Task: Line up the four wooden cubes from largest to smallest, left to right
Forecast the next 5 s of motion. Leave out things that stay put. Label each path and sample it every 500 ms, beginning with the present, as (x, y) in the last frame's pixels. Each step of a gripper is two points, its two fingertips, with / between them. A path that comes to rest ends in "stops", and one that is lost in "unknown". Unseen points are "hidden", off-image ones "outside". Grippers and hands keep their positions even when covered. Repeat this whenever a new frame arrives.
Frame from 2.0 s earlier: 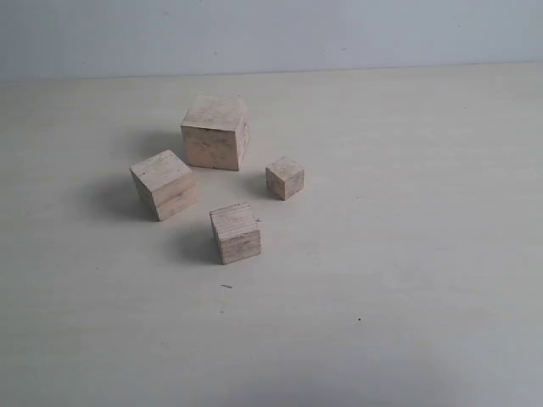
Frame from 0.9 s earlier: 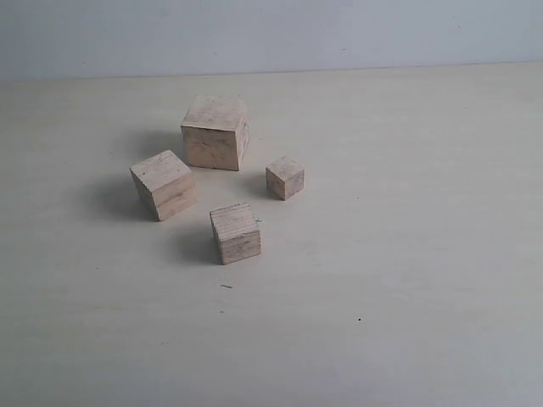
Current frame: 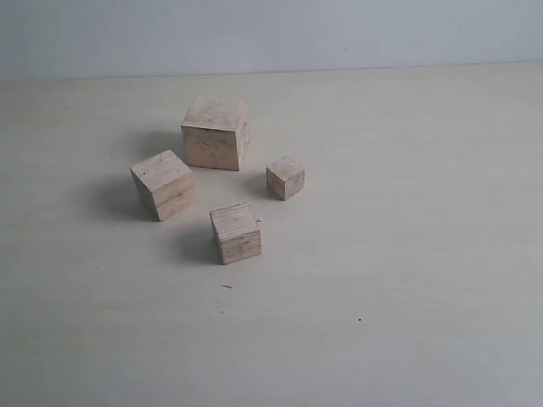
robot's right gripper: outside outside (297, 6)/(298, 6) (295, 83)/(295, 83) (251, 89)/(308, 62) (213, 76)/(276, 66) (153, 83)/(218, 80) (172, 81)/(238, 86) (186, 89)/(247, 103) (185, 100)/(243, 115) (186, 99)/(243, 116)

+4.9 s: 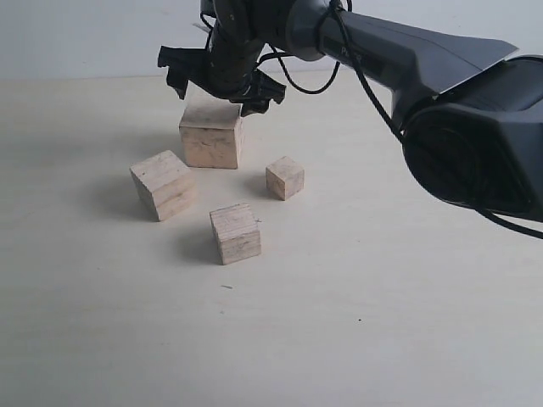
largest wooden cube: (212, 131) (209, 132) (208, 133) (208, 139) (204, 145) (204, 145) (204, 145) (204, 145) (204, 145) (204, 146) (169, 97)
robot's right gripper: (186, 94)/(242, 112) (184, 109)/(239, 127) (182, 109)/(236, 128) (189, 119)/(246, 131) (227, 128)/(232, 128) (194, 95)/(195, 95) (173, 82)/(221, 75) (165, 104)/(237, 96) (170, 119)/(240, 115) (178, 123)/(236, 121) (159, 95)/(221, 85)

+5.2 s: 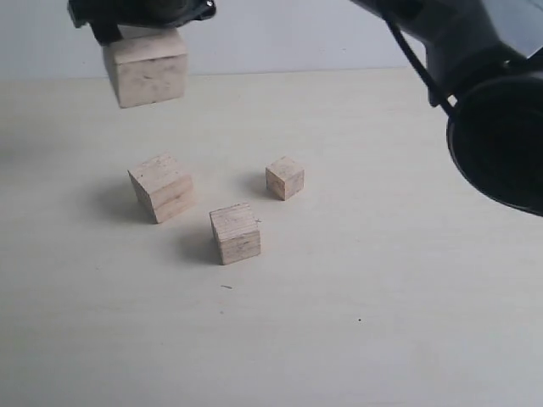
largest wooden cube: (145, 64) (104, 147) (133, 172) (134, 185) (134, 198) (134, 209) (134, 209) (131, 210) (128, 201) (129, 214) (131, 206)
second-largest wooden cube: (161, 187) (163, 187) (199, 171) (208, 167) (216, 163) (223, 160) stops
robot's right gripper: (103, 38)/(172, 24) (14, 151)/(56, 104) (135, 153)/(162, 112) (110, 175)/(126, 131) (91, 199)/(105, 148) (111, 219)/(124, 170) (111, 219)/(123, 170) (110, 221)/(116, 170) (112, 210)/(115, 156) (108, 207)/(114, 149) (106, 222)/(113, 166)

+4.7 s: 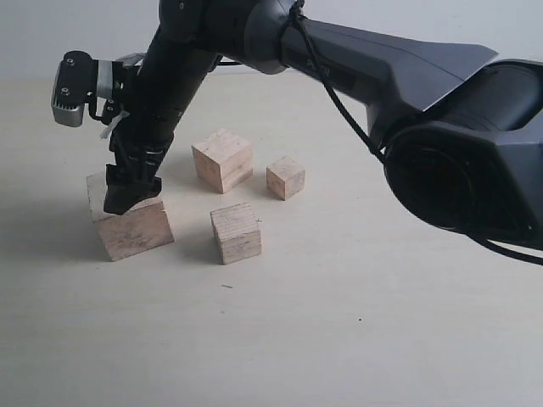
largest wooden cube: (129, 214) (133, 202) (137, 189) (138, 182) stops
second-largest wooden cube: (223, 160) (223, 160) (223, 160) (223, 160) (223, 160) (223, 160) (223, 160) (224, 162) (224, 155) (207, 191) (197, 191)
second-smallest wooden cube: (235, 233) (235, 233) (235, 233) (235, 233) (235, 233) (235, 233) (235, 233) (235, 233) (235, 233) (230, 242) (221, 237)
robot's right gripper: (109, 209)/(116, 152) (99, 215)/(113, 160) (104, 188)/(137, 140) (103, 180)/(141, 135) (152, 131)/(187, 83) (199, 130)/(244, 107) (200, 159)/(243, 136) (212, 177)/(244, 159) (209, 152)/(237, 129) (217, 213)/(227, 182) (197, 213)/(202, 178)

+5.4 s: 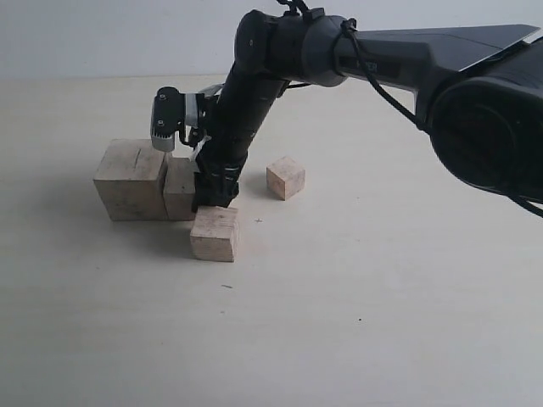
second-smallest wooden cube: (215, 233) (215, 233) (215, 233) (215, 233) (215, 233) (215, 233) (215, 233) (215, 233) (215, 231) (228, 223) (244, 204)
robot's right gripper: (199, 213)/(201, 176) (194, 204)/(196, 168) (193, 205)/(196, 168) (187, 196)/(194, 150) (197, 169)/(216, 141) (206, 190)/(234, 151) (239, 218)/(250, 170) (218, 230)/(230, 180) (215, 258)/(226, 208) (238, 244)/(244, 211) (265, 218)/(268, 186)

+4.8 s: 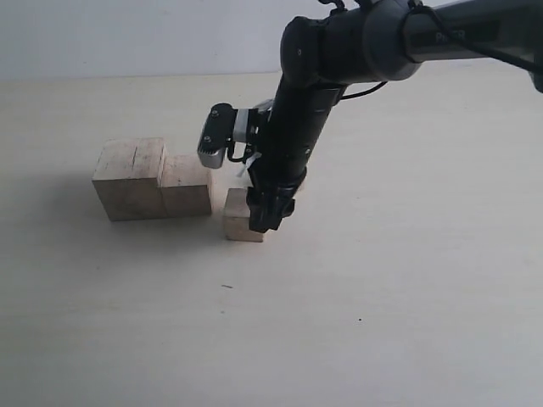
second-smallest wooden cube: (245, 215) (243, 187) (231, 184) (228, 187) stops
robot's right gripper: (259, 232)/(264, 200) (254, 204)/(256, 171) (244, 202)/(244, 170) (241, 204)/(243, 172) (243, 220)/(244, 178) (240, 201)/(243, 156) (237, 198)/(242, 153) (233, 184)/(241, 139) (296, 160)/(300, 156) (292, 166)/(294, 164) (271, 179)/(300, 156)

